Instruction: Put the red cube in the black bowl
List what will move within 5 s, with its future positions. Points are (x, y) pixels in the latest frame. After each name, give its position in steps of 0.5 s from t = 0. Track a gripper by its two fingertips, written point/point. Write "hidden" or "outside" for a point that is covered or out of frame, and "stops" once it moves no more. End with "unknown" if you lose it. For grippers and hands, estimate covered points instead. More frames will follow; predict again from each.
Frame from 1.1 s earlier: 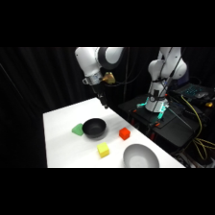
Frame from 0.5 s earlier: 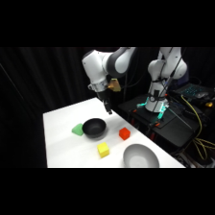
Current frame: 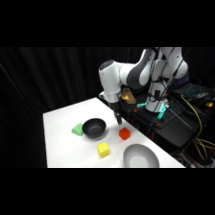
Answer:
red cube: (125, 134) (125, 134) (125, 134) (125, 134) (125, 134) (125, 134) (121, 129) (115, 120) (108, 112) (97, 112) (94, 122)
gripper: (118, 115)/(120, 124) (121, 121)/(126, 131) (115, 121)/(122, 129) (114, 124)/(121, 132) (118, 127)/(125, 136) (121, 129)/(128, 138) (122, 132)/(126, 137) (121, 124)/(124, 130) (107, 110)/(108, 116) (97, 112)/(97, 117) (95, 120)/(94, 125)

